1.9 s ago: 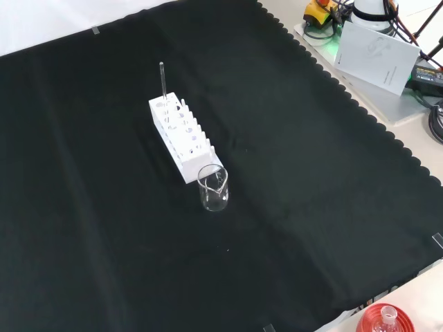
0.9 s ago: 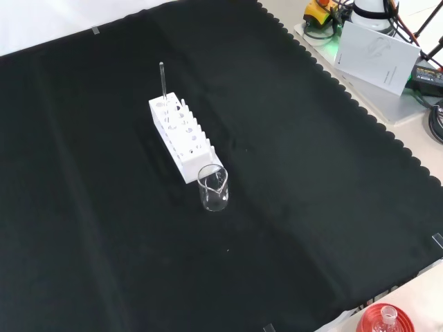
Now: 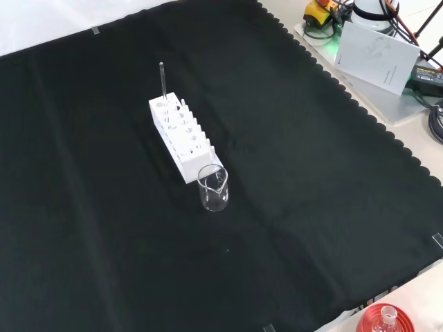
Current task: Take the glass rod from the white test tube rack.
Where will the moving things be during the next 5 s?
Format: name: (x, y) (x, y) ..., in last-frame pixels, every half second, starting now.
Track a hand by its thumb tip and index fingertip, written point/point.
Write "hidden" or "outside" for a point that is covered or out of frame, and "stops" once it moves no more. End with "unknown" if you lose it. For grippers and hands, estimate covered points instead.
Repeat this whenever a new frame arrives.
white and black robot hand: outside outside outside outside (172, 9)/(136, 3) (170, 16)/(136, 11) (171, 32)/(139, 29) (174, 48)/(143, 46) (177, 55)/(146, 55) (178, 61)/(148, 61) (179, 66)/(150, 67)

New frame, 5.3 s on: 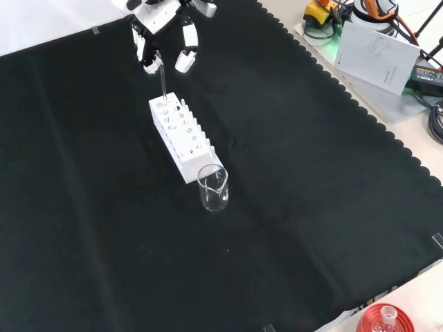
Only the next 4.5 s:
clear glass rod: (165, 102) (166, 102) (166, 102) (166, 102) (164, 94) (163, 88) (165, 78) (167, 67) (168, 58) (169, 54)
white and black robot hand: (180, 70)/(151, 71) (176, 73)/(153, 74) (172, 75)/(156, 76) (168, 78)/(159, 78) (166, 70)/(156, 71) (166, 63)/(156, 64) (169, 53)/(159, 54) (171, 42)/(160, 42) (173, 32)/(162, 32) (174, 28)/(162, 27)

